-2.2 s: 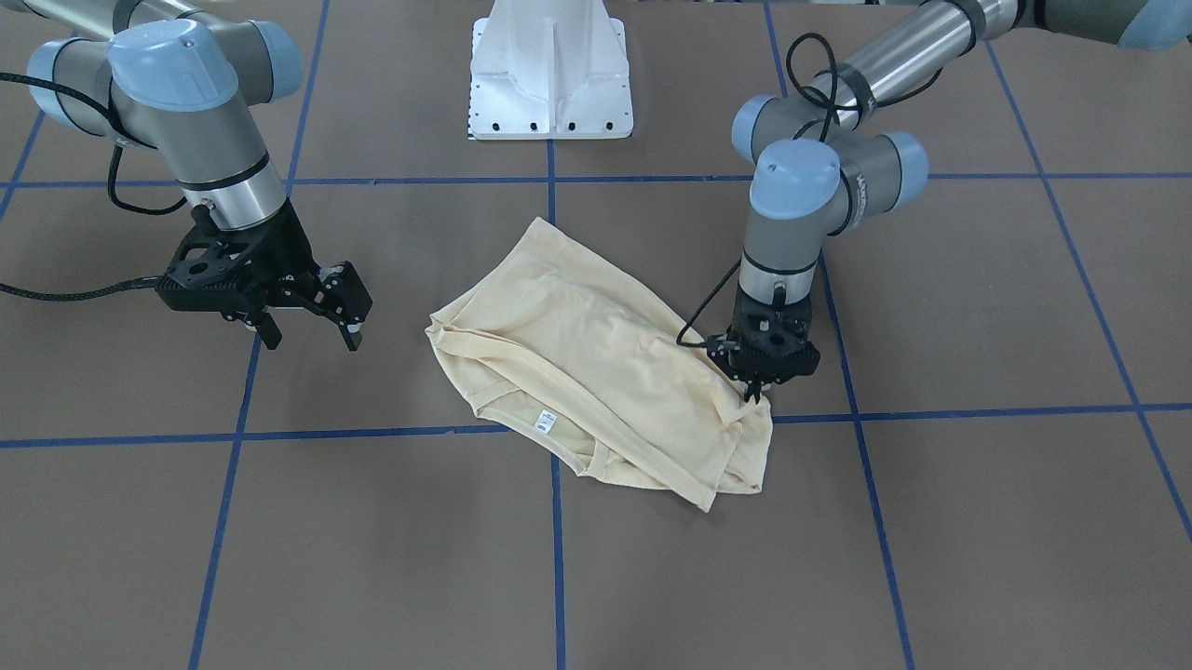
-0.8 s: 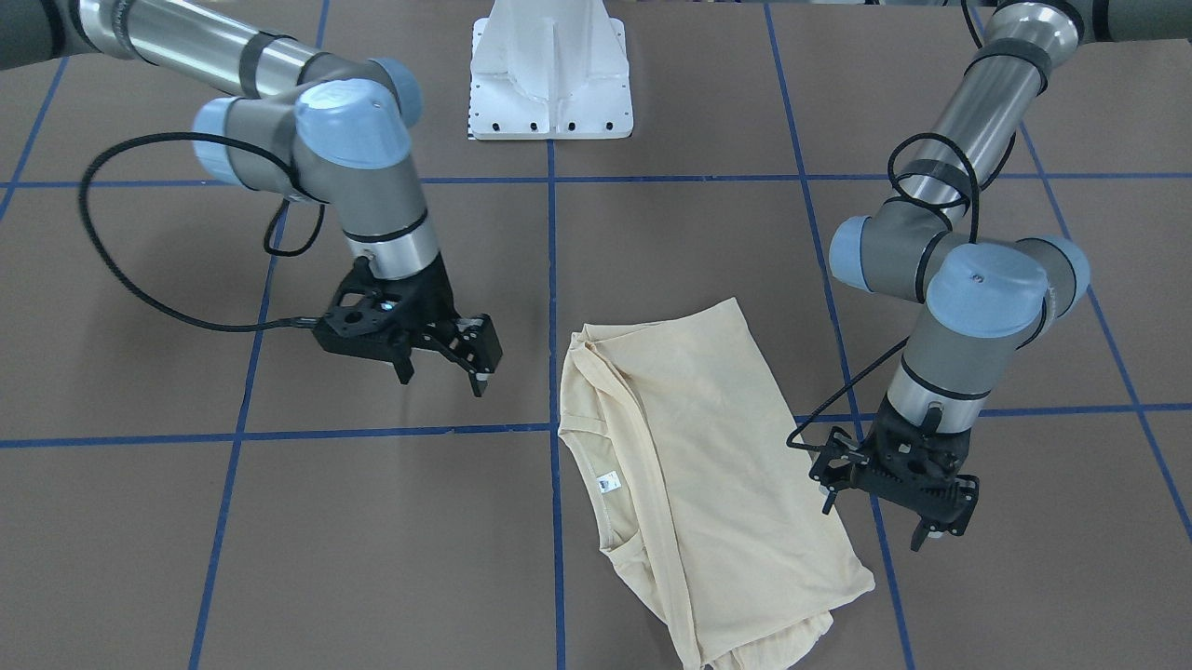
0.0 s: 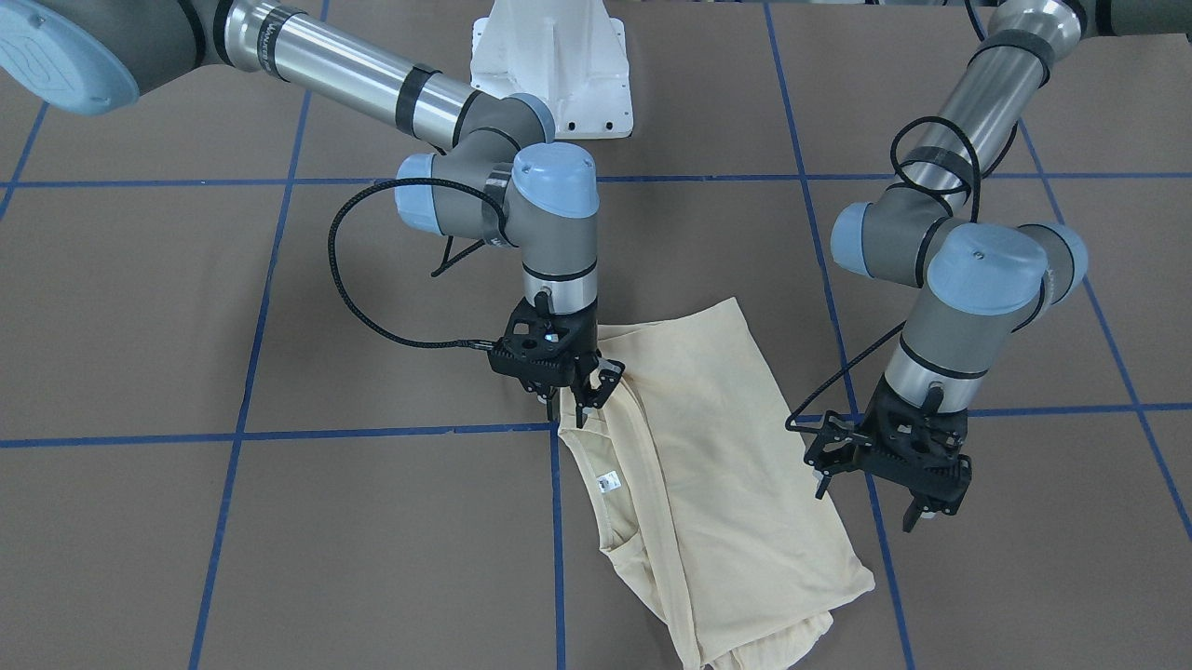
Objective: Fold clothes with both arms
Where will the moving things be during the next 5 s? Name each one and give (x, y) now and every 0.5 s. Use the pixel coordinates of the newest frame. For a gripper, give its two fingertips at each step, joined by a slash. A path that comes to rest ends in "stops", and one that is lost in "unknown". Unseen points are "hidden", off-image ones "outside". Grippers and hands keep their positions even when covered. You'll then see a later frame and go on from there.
cream T-shirt: (706, 484) (706, 484) (706, 484) (686, 475) (661, 464) (626, 437) (590, 409) (563, 387) stops
robot's right gripper: (581, 424)/(555, 418) (579, 433)/(555, 427) (574, 435)/(552, 429) (572, 428)/(571, 428) (533, 382)/(532, 382) (458, 301)/(457, 301) (447, 291)/(434, 290) (497, 313)/(435, 306) (515, 306)/(451, 301) (530, 287)/(468, 284) (523, 287)/(462, 283)

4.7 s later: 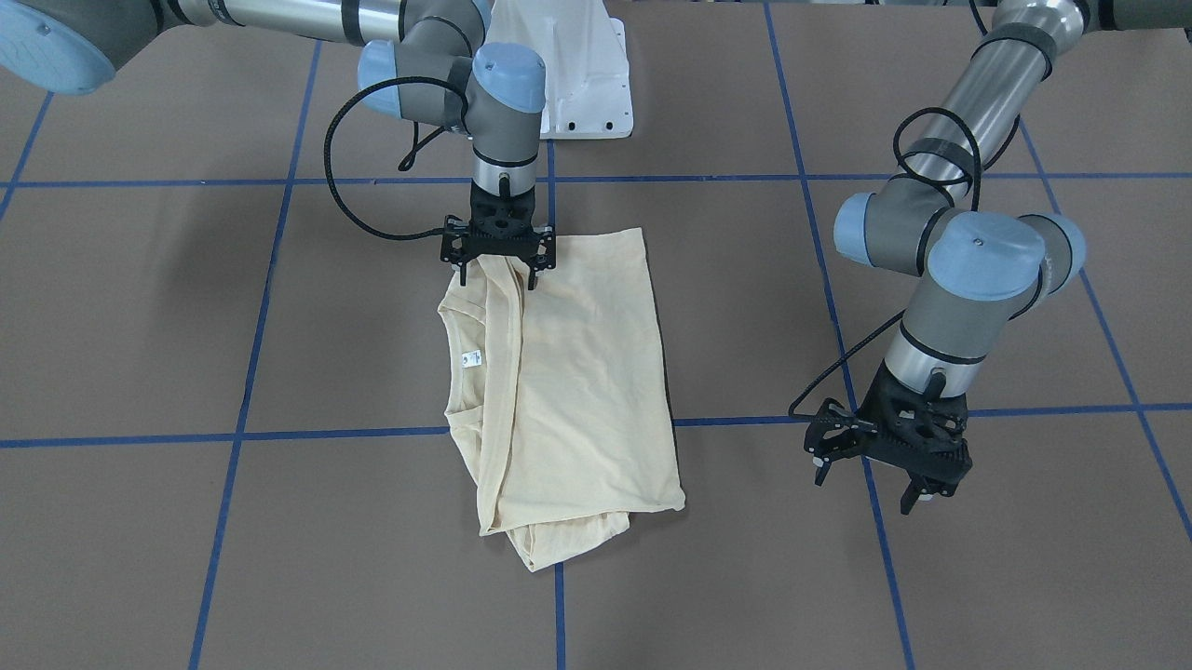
robot's left gripper: (900, 508)/(821, 481) (896, 506)/(818, 479) (883, 502)/(806, 475) (880, 501)/(804, 474) (879, 499)/(803, 472) (876, 493)/(801, 467) (873, 489)/(800, 463) (865, 485)/(792, 459) (861, 482)/(789, 456) (860, 481)/(789, 455) (814, 446)/(745, 424)
robot's right gripper: (527, 287)/(466, 283) (510, 295)/(448, 291) (442, 294)/(377, 290) (427, 279)/(361, 275) (501, 317)/(432, 315) (535, 373)/(485, 374) (524, 379)/(499, 380) (514, 379)/(499, 380) (459, 379)/(459, 379) (441, 384)/(416, 386) (441, 350)/(368, 356)

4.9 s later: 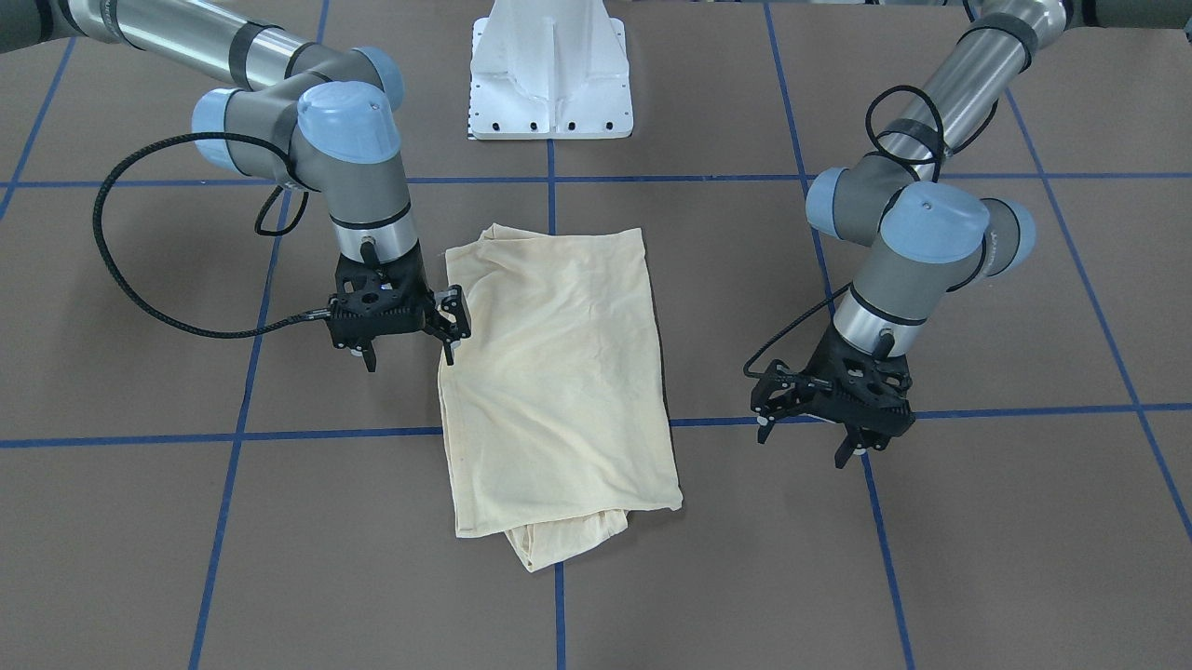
robot's left gripper: (836, 464)/(765, 440) (739, 355)/(677, 334) (683, 273)/(626, 260) (658, 252)/(612, 243) (641, 248)/(613, 242) (643, 248)/(614, 243) (646, 249)/(617, 244) (632, 247)/(625, 245) stops
robot's right gripper: (447, 363)/(379, 369) (389, 302)/(317, 306) (351, 276)/(287, 282) (351, 273)/(289, 278) (354, 273)/(292, 279) (356, 272)/(293, 278) (356, 272)/(294, 278) (357, 272)/(294, 278) (383, 266)/(324, 268) (476, 238)/(424, 228) (509, 231)/(469, 215)

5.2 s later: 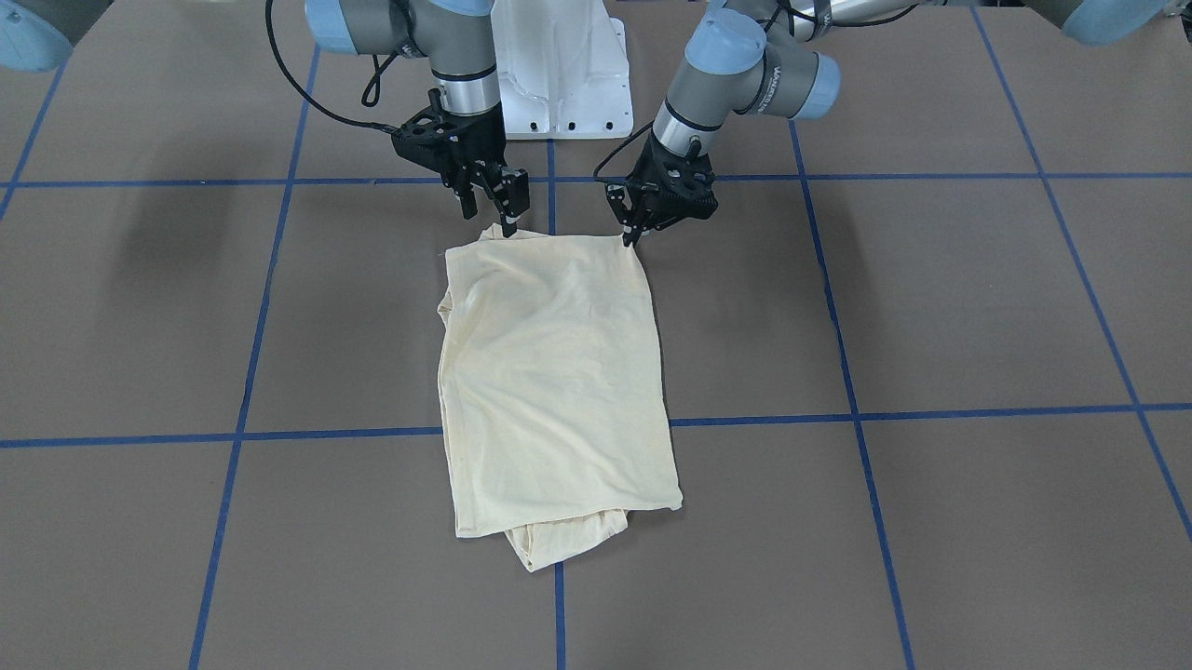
cream T-shirt: (557, 387) (557, 387) (557, 387) (557, 387) (555, 360) (553, 333) (550, 305) (544, 274) (541, 263) (543, 282) (546, 297)
robot's left gripper: (627, 244)/(626, 244) (626, 244)/(626, 244) (627, 244)/(626, 244) (627, 244)/(627, 244) (626, 244)/(626, 243) (618, 220)/(617, 220) (608, 114)/(607, 114) (611, 93)/(610, 93) (616, 184)/(615, 184) (635, 251)/(634, 251) (645, 302)/(644, 302)
robot's right gripper: (509, 235)/(473, 219) (508, 247)/(476, 229) (506, 253)/(476, 236) (503, 253)/(481, 241) (498, 250)/(495, 248) (497, 239)/(495, 238) (481, 119)/(479, 118) (471, 109)/(468, 108) (485, 231)/(482, 230) (501, 292)/(497, 291) (507, 328)/(503, 327)

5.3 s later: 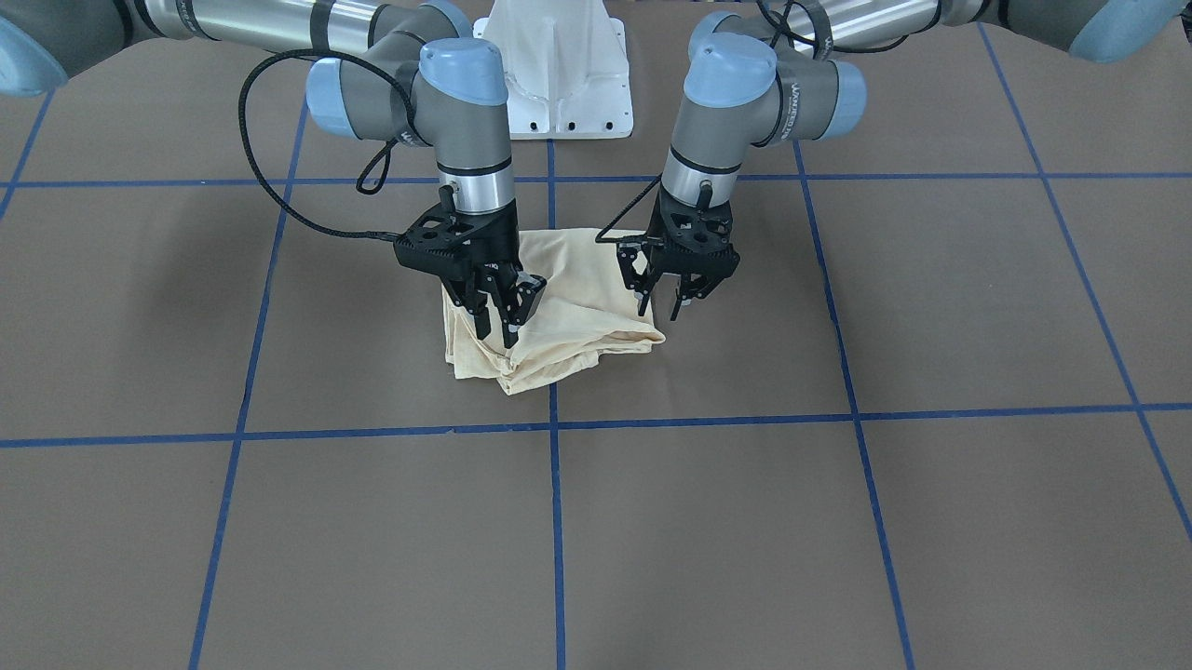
robot's left gripper: (666, 317)/(645, 314) (718, 326)/(651, 306) (726, 329)/(658, 308) (726, 329)/(659, 308) (738, 320)/(670, 299) (873, 281)/(800, 255) (1134, 268)/(1042, 241) outside outside outside/(1190, 202) outside/(1177, 191)
robot's right gripper: (509, 345)/(488, 338) (548, 324)/(488, 308) (562, 333)/(502, 321) (523, 383)/(455, 373) (452, 418)/(375, 410) (212, 367)/(119, 373) outside outside outside outside outside

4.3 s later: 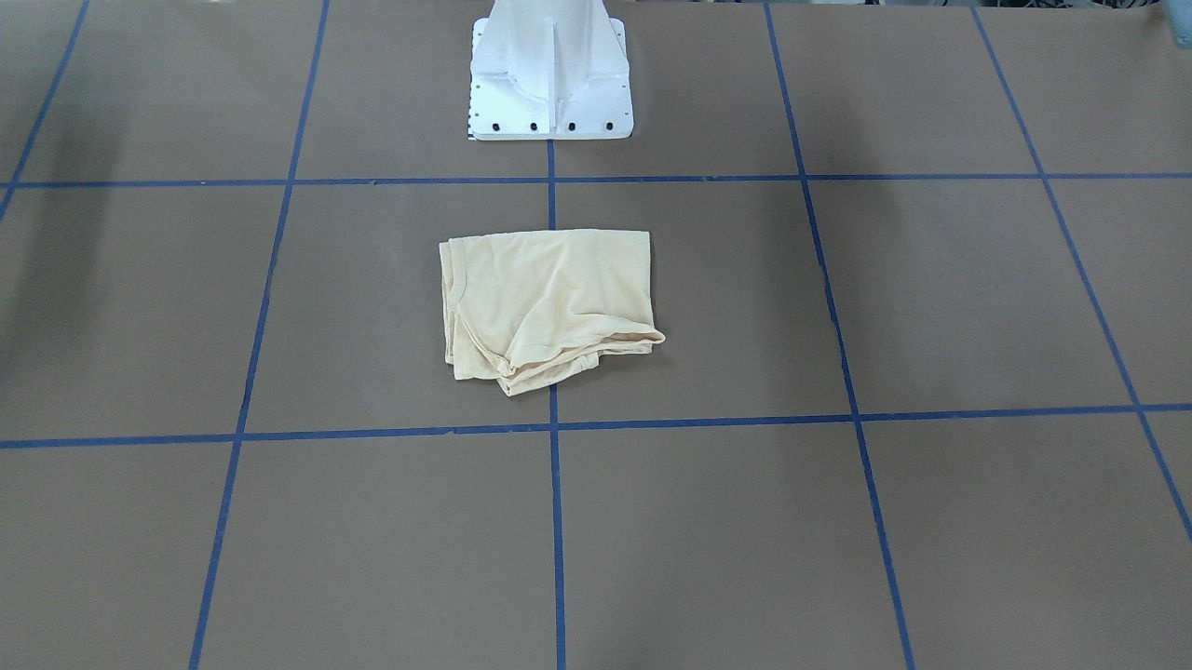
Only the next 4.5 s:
robot's left gripper: outside outside/(1176, 192) outside stops

